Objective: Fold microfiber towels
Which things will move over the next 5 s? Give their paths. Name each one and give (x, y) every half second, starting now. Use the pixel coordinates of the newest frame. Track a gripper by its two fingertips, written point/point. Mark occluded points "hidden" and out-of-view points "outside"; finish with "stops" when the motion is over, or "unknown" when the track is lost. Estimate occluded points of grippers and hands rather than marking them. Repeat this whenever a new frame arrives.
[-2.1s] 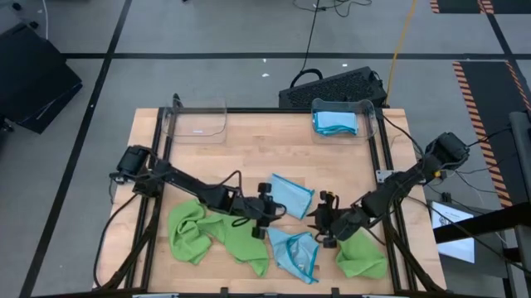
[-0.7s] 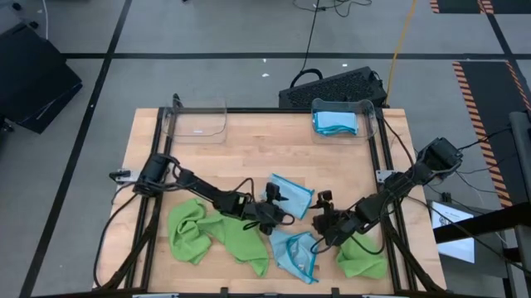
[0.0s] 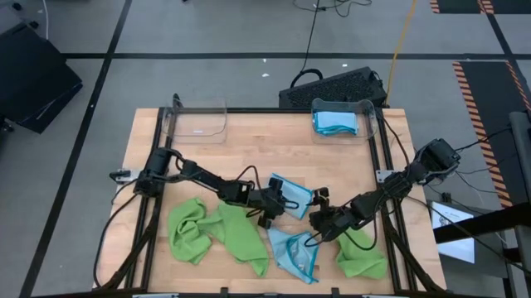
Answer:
folded light blue microfiber towel: (289, 195) (291, 188) (291, 187) (293, 189) (295, 190) (294, 194) (293, 197) (299, 197) (311, 180) (323, 161) (325, 155)
robot's left gripper: (285, 198)/(282, 208) (284, 198)/(284, 199) (287, 199)/(287, 199) (289, 198)/(289, 198) (292, 199)/(292, 200) (292, 200)/(292, 202) (285, 188)/(285, 202) (279, 191)/(280, 205) (278, 180)/(281, 198) (285, 173)/(290, 193) (294, 166)/(300, 190)
robot's right gripper: (309, 220)/(307, 205) (312, 216)/(310, 201) (311, 206)/(308, 192) (309, 205)/(305, 195) (310, 203)/(307, 193) (309, 198)/(309, 198) (306, 198)/(306, 198) (308, 194)/(308, 193) (322, 177)/(322, 176) (335, 153)/(335, 152) (341, 145)/(342, 144)

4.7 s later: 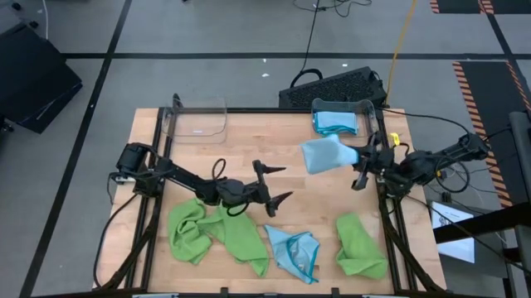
folded light blue microfiber towel: (327, 155) (324, 155) (322, 154) (321, 152) (321, 151) (319, 150) (316, 161) (302, 179) (285, 190) stops
robot's left gripper: (287, 169)/(293, 192) (294, 161)/(301, 185) (303, 158)/(311, 182) (312, 151)/(324, 173) (308, 143)/(317, 160) (303, 145)/(307, 151) (297, 155)/(297, 155) (289, 175)/(288, 175) (281, 174)/(280, 174) stops
robot's right gripper: (341, 147)/(341, 146) (339, 147)/(339, 146) (334, 147)/(335, 146) (334, 147)/(335, 146) (332, 150)/(333, 149) (332, 151)/(332, 150) (327, 162)/(327, 161) (327, 182)/(332, 172) (300, 190)/(305, 178) (281, 190)/(288, 176) (282, 190)/(287, 181)

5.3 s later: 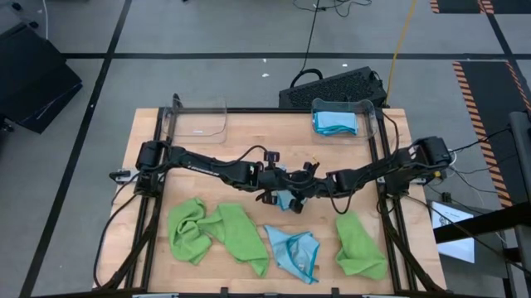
folded light blue microfiber towel: (284, 190) (292, 182) (312, 154) (324, 123) (336, 92) (333, 101) (329, 111) (330, 116) (331, 122) (331, 124) (332, 126)
robot's left gripper: (282, 174)/(282, 175) (275, 164)/(277, 175) (259, 164)/(264, 178) (260, 173)/(265, 186) (261, 174)/(266, 187) (262, 175)/(266, 188) (263, 177)/(266, 190) stops
robot's right gripper: (285, 186)/(285, 184) (301, 180)/(301, 179) (325, 153)/(325, 153) (343, 118)/(344, 117) (344, 88)/(344, 88) (335, 97)/(335, 96) (334, 107)/(334, 107) (334, 111)/(334, 111) (334, 119)/(334, 118) (334, 120)/(334, 117) (337, 124)/(337, 114)

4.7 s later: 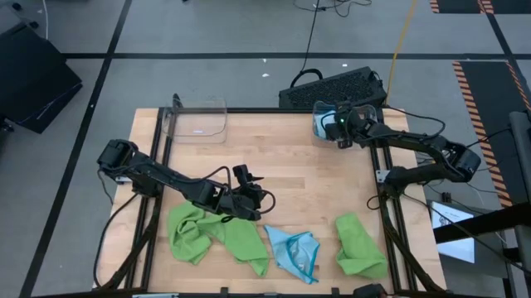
robot's left gripper: (264, 177)/(267, 191) (263, 181)/(266, 196) (259, 183)/(262, 197) (259, 183)/(262, 197) (259, 183)/(262, 197) (259, 183)/(263, 197) (264, 194)/(266, 209) (265, 220)/(266, 235) (280, 238)/(280, 261) (285, 261)/(284, 282) (290, 263)/(286, 281)
robot's right gripper: (335, 122)/(335, 117) (340, 123)/(341, 112) (342, 135)/(344, 124) (336, 130)/(337, 129) (334, 140)/(334, 139) (335, 129)/(335, 129) (319, 152)/(319, 152) (300, 201)/(300, 201) (301, 222)/(301, 222) (306, 244)/(306, 244) (306, 244)/(306, 244)

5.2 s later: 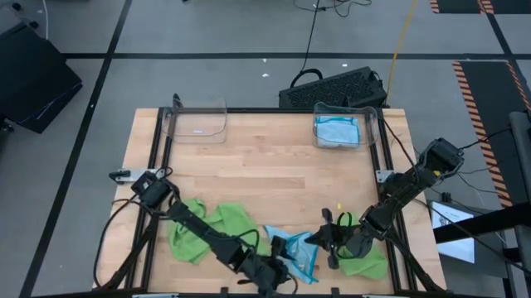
crumpled light blue microfiber towel: (295, 252) (295, 252) (293, 246) (282, 229) (280, 229) (280, 229) (280, 230) (281, 232) (285, 234) stops
robot's left gripper: (295, 260)/(290, 278) (289, 260)/(288, 264) (287, 240)/(287, 240) (285, 228)/(285, 228) (282, 225)/(282, 225) (283, 225)/(283, 225) (284, 227)/(284, 227) (284, 226)/(284, 226) (284, 243)/(283, 249) (287, 238)/(286, 251) (301, 237)/(301, 252)
robot's right gripper: (305, 241)/(305, 241) (305, 241)/(305, 241) (301, 233)/(301, 233) (297, 234)/(298, 223) (300, 252)/(298, 239) (301, 243)/(301, 234) (295, 235)/(295, 234) (296, 245)/(296, 245) (296, 229)/(296, 229) (301, 238)/(301, 238) (305, 237)/(305, 237)

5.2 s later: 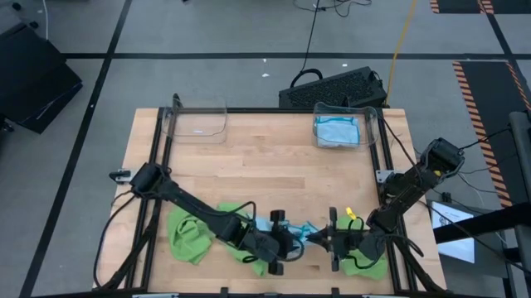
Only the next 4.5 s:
robot's left gripper: (299, 238)/(299, 246) (292, 239)/(292, 240) (284, 243)/(284, 243) (281, 247)/(281, 248) (288, 251)/(288, 252) (281, 246)/(281, 248) (286, 225)/(286, 237) (274, 229)/(279, 248) (287, 219)/(288, 237) (285, 220)/(288, 239)
robot's right gripper: (306, 238)/(306, 238) (308, 246)/(307, 238) (304, 243)/(304, 231) (303, 253)/(300, 238) (295, 255)/(292, 244) (296, 244)/(295, 243) (299, 227)/(299, 226) (300, 233)/(300, 233) stops

